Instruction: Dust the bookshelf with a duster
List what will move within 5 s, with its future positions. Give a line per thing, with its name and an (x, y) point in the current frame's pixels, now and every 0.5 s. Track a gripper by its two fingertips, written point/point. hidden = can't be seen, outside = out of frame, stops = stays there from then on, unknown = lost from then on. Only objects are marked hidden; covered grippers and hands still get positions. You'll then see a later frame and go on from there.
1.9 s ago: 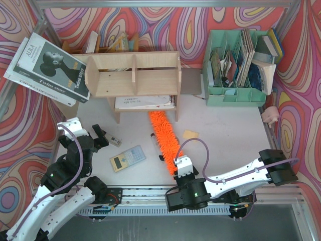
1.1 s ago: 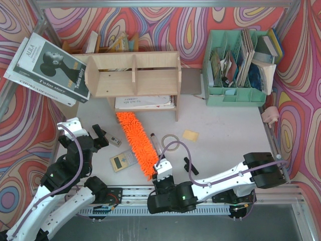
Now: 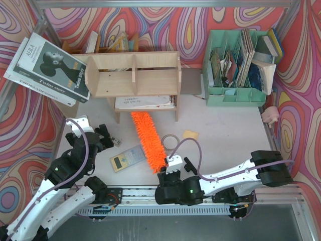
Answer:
orange fluffy duster: (153, 148) (148, 147) (160, 144) (144, 148) (172, 142) (171, 142) (171, 141) (171, 142) (164, 144) (157, 145) (149, 146)
robot's right gripper: (159, 174)/(163, 172) (156, 172)/(161, 170) (170, 168)/(175, 168) (152, 172)/(156, 170) (172, 168)/(176, 168) (170, 168)/(174, 168) (169, 164)/(173, 164) (173, 169)/(177, 170) (170, 162)/(175, 162) (174, 171)/(179, 171) (155, 174)/(159, 173)

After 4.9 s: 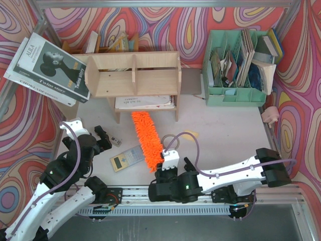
orange fluffy duster: (150, 147) (140, 145) (138, 142) (139, 144) (140, 147) (141, 148) (141, 148) (140, 145) (141, 143) (140, 143) (142, 147)
robot's right gripper: (157, 173)/(161, 172) (149, 176)/(153, 174) (149, 172)/(153, 170) (153, 176)/(157, 174) (152, 176)/(156, 173) (155, 179)/(159, 177) (153, 175)/(158, 172) (154, 175)/(158, 173) (154, 169)/(158, 167) (151, 171)/(155, 170) (148, 165)/(153, 163)

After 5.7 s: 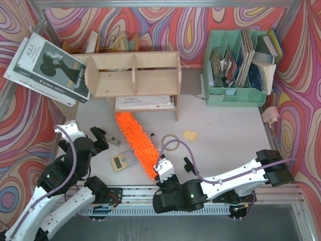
orange fluffy duster: (144, 152) (133, 154) (121, 155) (110, 142) (92, 140) (101, 138) (94, 140) (106, 138) (100, 143) (112, 138) (102, 140)
robot's left gripper: (84, 143)/(103, 136) (73, 148)/(90, 137) (63, 154)/(77, 140) (60, 156)/(73, 142) stops
robot's right gripper: (160, 181)/(164, 179) (163, 194)/(166, 190) (146, 187)/(150, 184) (128, 169)/(132, 167) (109, 171)/(113, 168) (116, 166)/(121, 164) (107, 170)/(112, 167) (122, 163)/(127, 161) (113, 173)/(118, 170) (119, 167)/(124, 165) (103, 170)/(109, 169)

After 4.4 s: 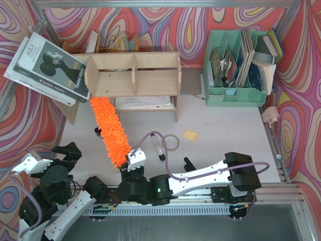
orange fluffy duster: (114, 138) (101, 140) (106, 139) (112, 140) (105, 145) (111, 141) (111, 142) (108, 140) (105, 141) (109, 142) (113, 142)
robot's right gripper: (121, 167)/(126, 165) (106, 170)/(111, 169) (108, 170)/(113, 169) (114, 171)/(119, 170) (111, 177)/(116, 176) (113, 172)/(118, 171) (114, 176)/(119, 175) (113, 171)/(118, 170) (115, 173)/(120, 172) (114, 169)/(119, 168) (116, 173)/(121, 172)

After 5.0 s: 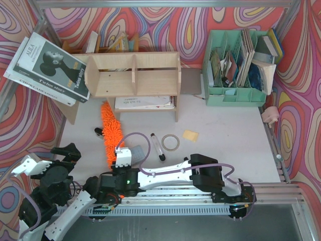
orange fluffy duster: (113, 142) (109, 139) (96, 140) (84, 143) (89, 142) (90, 144) (92, 145) (93, 145) (91, 145) (94, 147) (88, 140)
robot's right gripper: (116, 173)/(121, 172) (112, 171)/(117, 170) (104, 172)/(110, 170) (98, 176)/(103, 174) (102, 174)/(106, 172) (105, 177)/(110, 174) (107, 175)/(111, 173) (109, 175)/(113, 172) (108, 177)/(112, 174) (110, 176)/(114, 174) (105, 170)/(109, 167)

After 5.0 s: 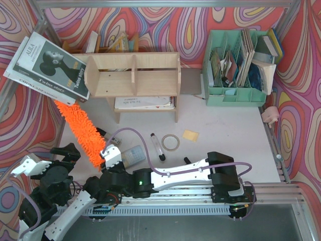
orange fluffy duster: (88, 140) (93, 144) (90, 136) (95, 137) (91, 128) (93, 135) (89, 127) (88, 123) (89, 121) (92, 123) (97, 126)
robot's right gripper: (105, 170)/(109, 167) (111, 176)/(116, 173) (106, 165)/(111, 163) (111, 168)/(115, 166) (108, 160)/(113, 157) (110, 164)/(114, 162) (106, 155)/(110, 153) (109, 162)/(113, 159) (105, 153)/(110, 151) (104, 156)/(108, 153) (117, 153)/(122, 151)

